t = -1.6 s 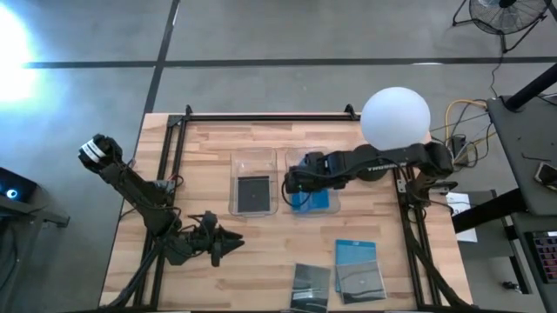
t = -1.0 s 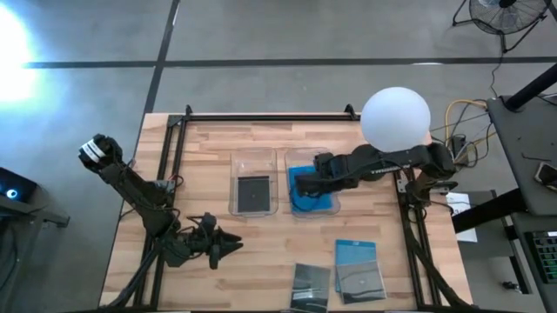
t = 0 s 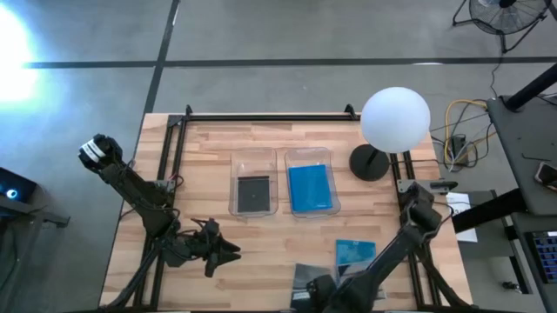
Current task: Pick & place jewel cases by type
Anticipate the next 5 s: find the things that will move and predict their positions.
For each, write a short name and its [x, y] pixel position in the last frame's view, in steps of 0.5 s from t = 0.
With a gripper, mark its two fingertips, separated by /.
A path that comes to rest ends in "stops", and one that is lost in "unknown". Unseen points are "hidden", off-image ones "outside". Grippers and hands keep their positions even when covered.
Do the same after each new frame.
black CD jewel case: [310, 288] [310, 288] [306, 284] [295, 274] [285, 266] [285, 265] [285, 265] [285, 265] [285, 265] [280, 263] [270, 260]
robot's left gripper: [240, 251]/[240, 256] [239, 251]/[240, 257] [239, 251]/[240, 256] [234, 246]/[236, 251] [239, 249]/[243, 252] [249, 253]/[252, 258] [255, 252]/[257, 258] [255, 260]/[257, 266] [262, 270]/[265, 275] stops
robot's right gripper: outside [335, 311]/[339, 306] [335, 311]/[335, 311] [310, 283]/[310, 282] [295, 280]/[297, 278] [298, 286]/[309, 278] [295, 267]/[303, 266] [304, 261]/[312, 262] [295, 270]/[304, 270] [285, 266]/[293, 265] [267, 262]/[275, 259]

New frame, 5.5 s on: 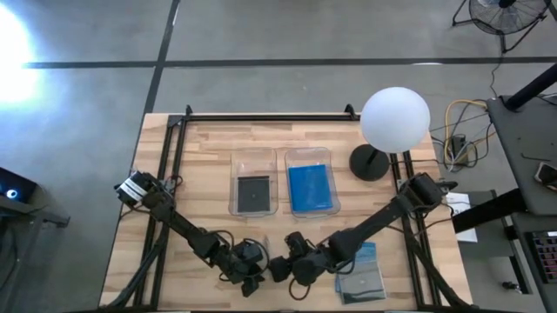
black CD jewel case: [265, 257] [266, 256] [267, 255] [268, 254] [269, 253] [271, 253] [273, 253] [273, 255] [271, 261] [265, 233] [256, 193]
robot's left gripper: [262, 272]/[264, 278] [262, 269]/[264, 275] [260, 255]/[262, 262] [248, 249]/[251, 256] [255, 251]/[257, 257] [261, 247]/[263, 253] [267, 247]/[270, 253] [256, 248]/[259, 254] [251, 247]/[254, 252] [223, 237]/[225, 243] [216, 228]/[216, 234]
robot's right gripper: [269, 266]/[277, 264] [268, 267]/[276, 264] [269, 265]/[278, 261] [269, 259]/[278, 256] [269, 257]/[279, 254] [267, 259]/[276, 256] [269, 260]/[278, 256] [273, 261]/[280, 258] [277, 263]/[278, 263] [274, 242]/[275, 242] [263, 182]/[264, 182]

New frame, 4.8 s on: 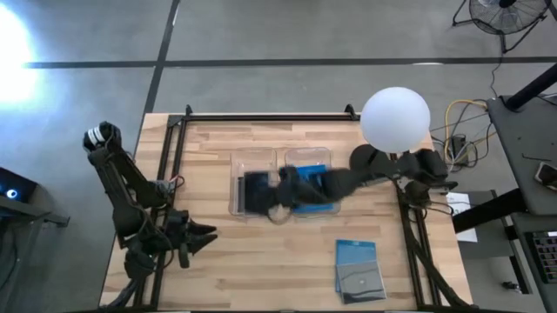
grey-black CD jewel case: [361, 282] [361, 282] [361, 282] [361, 282] [361, 282] [361, 282] [354, 279] [323, 265] [314, 258] [305, 251] [303, 248]
blue Blu-ray case: [357, 266] [357, 266] [357, 266] [357, 266] [357, 266] [357, 266] [355, 265] [344, 260] [339, 259] [334, 258] [332, 257]
robot's left gripper: [216, 229]/[217, 235] [216, 228]/[217, 233] [216, 227]/[217, 232] [216, 226]/[217, 232] [216, 228]/[217, 234] [217, 229]/[217, 235] [217, 229]/[218, 234] [228, 232]/[230, 237] [245, 236]/[248, 240] [257, 242]/[260, 247] [269, 246]/[272, 253]
robot's right gripper: [265, 197]/[266, 197] [259, 188]/[261, 188] [261, 200]/[270, 199] [276, 220]/[285, 217] [352, 283]/[362, 277] [403, 286]/[404, 284] [394, 289]/[394, 289] [334, 274]/[334, 274] [324, 273]/[325, 273] [318, 273]/[329, 272] [313, 265]/[324, 265]

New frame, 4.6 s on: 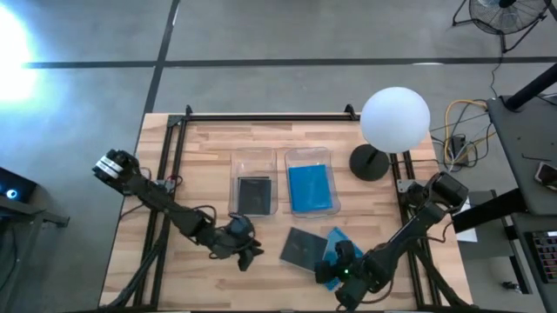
grey-black CD jewel case: [304, 250] [303, 247] [302, 245] [302, 244] [303, 244] [303, 244] [301, 243] [299, 242] [296, 240] [275, 204] [263, 181]
blue Blu-ray case: [333, 258] [332, 257] [331, 256] [330, 256] [330, 256] [330, 256] [325, 257] [319, 258] stops
robot's left gripper: [261, 245]/[263, 250] [271, 247]/[274, 253] [277, 247]/[280, 254] [278, 249]/[281, 255] [278, 249]/[281, 255] [278, 250]/[281, 256] [280, 252]/[283, 258] [276, 256]/[278, 263] [262, 255]/[266, 261] [240, 247]/[243, 255] [204, 234]/[204, 242]
robot's right gripper: [319, 269]/[330, 269] [311, 263]/[322, 264] [304, 256]/[315, 257] [306, 254]/[318, 254] [311, 252]/[323, 252] [310, 251]/[322, 252] [299, 259]/[309, 259] [297, 254]/[305, 254] [300, 256]/[300, 256] [279, 230]/[280, 230] [267, 186]/[267, 186]

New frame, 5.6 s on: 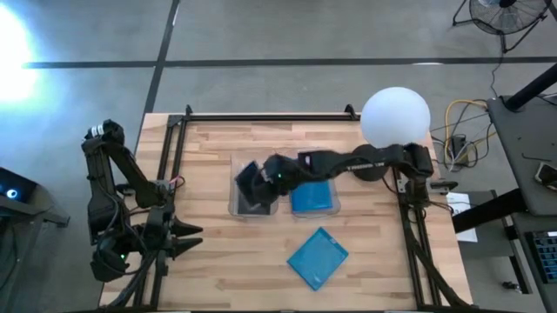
blue Blu-ray case: [318, 258] [318, 258] [318, 258] [318, 258] [318, 258] [318, 258] [319, 257] [315, 254] [289, 270] stops
robot's left gripper: [203, 230]/[203, 238] [203, 226]/[203, 234] [202, 220]/[203, 226] [204, 218]/[204, 224] [205, 222]/[205, 229] [215, 233]/[217, 239] [238, 245]/[239, 250] [247, 244]/[249, 250] [252, 235]/[256, 239] [257, 250]/[260, 254] [260, 265]/[262, 270]
robot's right gripper: [261, 194]/[262, 193] [270, 180]/[271, 178] [264, 188]/[265, 186] [267, 171]/[269, 162] [266, 176]/[272, 161] [306, 245]/[317, 235] [337, 280]/[349, 273] [333, 265]/[343, 257] [295, 291]/[301, 279] [297, 280]/[308, 278] [291, 284]/[302, 285]

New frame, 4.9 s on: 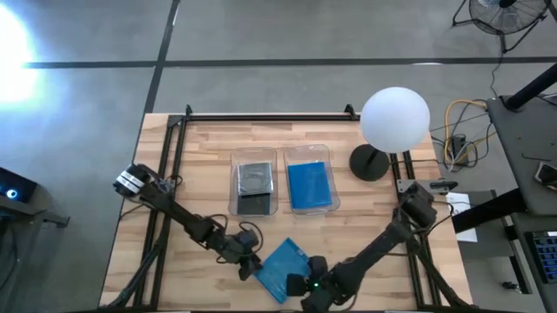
blue Blu-ray case: [285, 270] [285, 275] [285, 275] [285, 270] [283, 270] [280, 270] [280, 266] [285, 255] [294, 231] [305, 200] [312, 181]
robot's left gripper: [260, 262]/[262, 267] [263, 273]/[264, 278] [261, 275]/[263, 280] [256, 266]/[259, 270] [254, 263]/[257, 268] [260, 268]/[263, 273] [264, 270]/[267, 274] [275, 269]/[275, 269] [288, 211]/[288, 211] [303, 175]/[306, 174] [294, 191]/[299, 193]
robot's right gripper: [295, 287]/[307, 288] [287, 283]/[298, 283] [287, 285]/[298, 281] [285, 286]/[295, 282] [286, 287]/[296, 283] [282, 286]/[291, 281] [280, 284]/[289, 278] [304, 275]/[314, 270] [327, 254]/[338, 251] [328, 248]/[339, 245] [329, 247]/[340, 243]

